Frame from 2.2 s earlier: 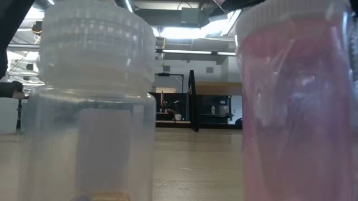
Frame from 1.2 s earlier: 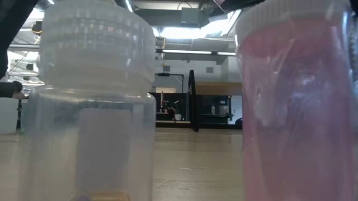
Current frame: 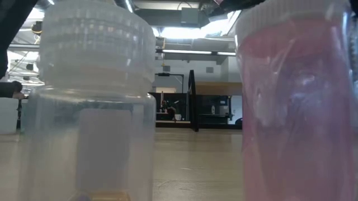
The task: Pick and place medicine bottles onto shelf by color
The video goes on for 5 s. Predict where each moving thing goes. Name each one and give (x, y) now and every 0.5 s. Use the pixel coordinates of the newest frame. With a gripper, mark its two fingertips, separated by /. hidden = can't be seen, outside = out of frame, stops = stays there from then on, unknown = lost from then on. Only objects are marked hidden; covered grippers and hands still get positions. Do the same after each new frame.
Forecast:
pink pill bottle with white cap: (218, 2) (216, 2) (204, 1) (194, 13) (191, 23) (192, 32) (195, 61) (206, 79) (210, 90) (213, 111) (216, 118)
left gripper: outside outside outside (192, 11)/(189, 16) (192, 19)/(188, 24) (193, 27)/(189, 32) (195, 55)/(194, 60) (207, 74)/(205, 76) (212, 84)/(210, 86) (215, 106)/(213, 106) (218, 113)/(216, 113)
right gripper: (219, 6)/(222, 12) (219, 4)/(223, 13) (237, 1)/(241, 13) outside outside outside outside outside outside outside outside

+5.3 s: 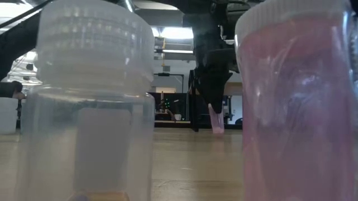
left gripper: (218, 113)/(216, 113) (218, 113)/(216, 113) (219, 115)/(216, 115) (219, 118)/(215, 117) (219, 114)/(215, 114) (219, 104)/(214, 106) (210, 79)/(213, 76) (191, 50)/(195, 46) (166, 37)/(163, 36) (156, 38)/(152, 37) (170, 55)/(176, 46)

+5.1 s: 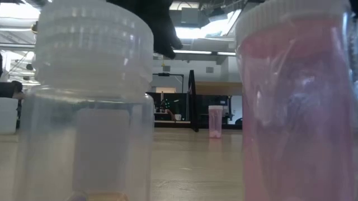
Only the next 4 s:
left gripper: (173, 58)/(181, 47) (177, 82)/(183, 74) (191, 89)/(196, 80) (197, 86)/(203, 79) (202, 83)/(210, 78) (175, 89)/(164, 88) (134, 101)/(110, 101) (135, 114)/(112, 114) (161, 114)/(138, 116)

